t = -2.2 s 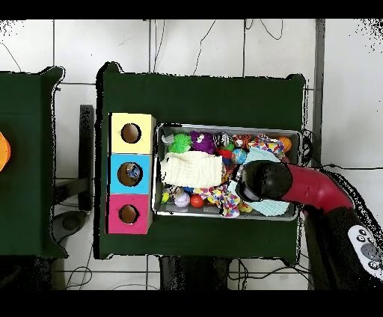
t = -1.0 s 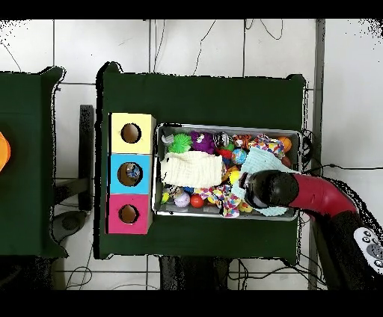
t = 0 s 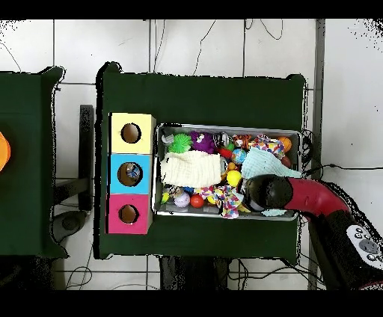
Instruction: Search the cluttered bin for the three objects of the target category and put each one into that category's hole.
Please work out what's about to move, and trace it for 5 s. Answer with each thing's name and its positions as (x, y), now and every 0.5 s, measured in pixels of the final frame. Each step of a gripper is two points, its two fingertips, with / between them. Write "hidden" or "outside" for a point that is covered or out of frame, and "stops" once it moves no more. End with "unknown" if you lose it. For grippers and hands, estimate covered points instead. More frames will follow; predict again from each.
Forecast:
light blue knitted cloth: (265, 181) (264, 181) (262, 176) (251, 168) (234, 165) (215, 161) (208, 156) (208, 155) (209, 155) (202, 157) (189, 156)
gripper: (247, 188)/(247, 188) (247, 184)/(247, 184) (249, 170)/(249, 170) (240, 162)/(240, 162) (223, 156)/(223, 156) (205, 153)/(205, 153) (200, 154)/(200, 154) (204, 156)/(204, 156) (204, 157)/(204, 157) (193, 161)/(193, 161) (181, 163)/(185, 164)

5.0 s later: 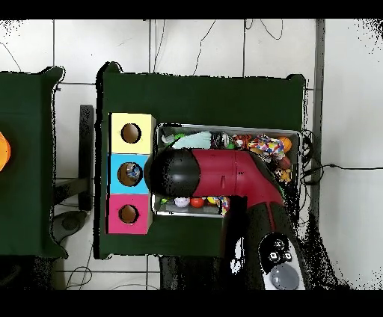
gripper: (183, 163)/(184, 163) (179, 163)/(193, 166) (183, 164)/(197, 168) (201, 164)/(214, 168) (230, 167)/(243, 172) (245, 176)/(256, 182) (245, 179)/(256, 185) (238, 185)/(248, 190) (231, 190)/(241, 194) stops

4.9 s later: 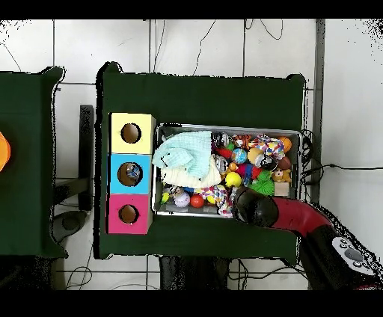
gripper: (231, 189)/(241, 193) (232, 189)/(242, 192) (237, 183)/(248, 187) (244, 174)/(254, 178) (246, 170)/(256, 174) (240, 175)/(251, 179) (244, 177)/(254, 181) (251, 184)/(261, 188) (252, 187)/(263, 191) (249, 185)/(259, 189) (243, 188)/(253, 192)

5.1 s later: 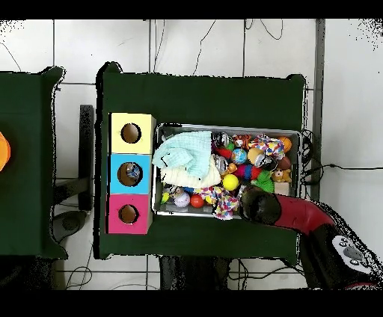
gripper: (241, 188)/(251, 192) (242, 189)/(248, 191) (240, 187)/(240, 187) (240, 186)/(240, 186) (247, 186)/(247, 186) (250, 188)/(250, 188) (240, 186)/(252, 191) (238, 186)/(250, 191) (238, 185)/(249, 190) (238, 191)/(248, 197) (242, 197)/(251, 204)

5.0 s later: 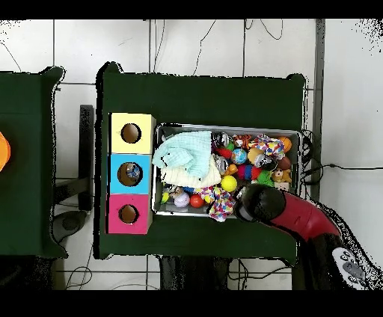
yellow ball: (229, 183) (230, 183) (230, 183) (228, 183) (225, 185) (223, 185) (222, 185) (221, 185) (221, 185) stops
multicoloured polka-dot cloth: (218, 202) (220, 202) (220, 202) (219, 202) (215, 202) (212, 203) stops
crushed metal can: (242, 193) (244, 194) (244, 194) (242, 194) (238, 193) (235, 192) (234, 192) stops
gripper: (242, 196)/(251, 204) (247, 196)/(255, 204) (250, 185)/(257, 193) (251, 180)/(257, 189) (240, 188)/(246, 197) (237, 189)/(242, 198) (237, 190)/(241, 197) (238, 192)/(240, 196) stops

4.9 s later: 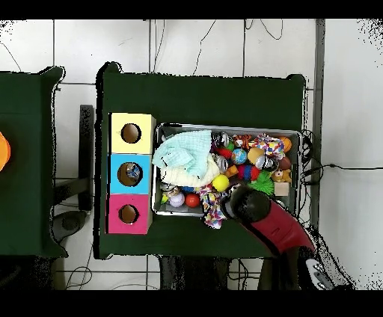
yellow ball: (220, 182) hidden hidden hidden hidden (242, 187) stops
gripper: (237, 195)/(239, 199) (241, 191)/(244, 195) (241, 184)/(244, 188) (230, 178)/(233, 182) (214, 176)/(218, 180) (196, 171)/(199, 176) (183, 169)/(186, 174) (171, 167)/(174, 172) (166, 169)/(168, 174) (162, 168)/(164, 173) (153, 166)/(156, 170)

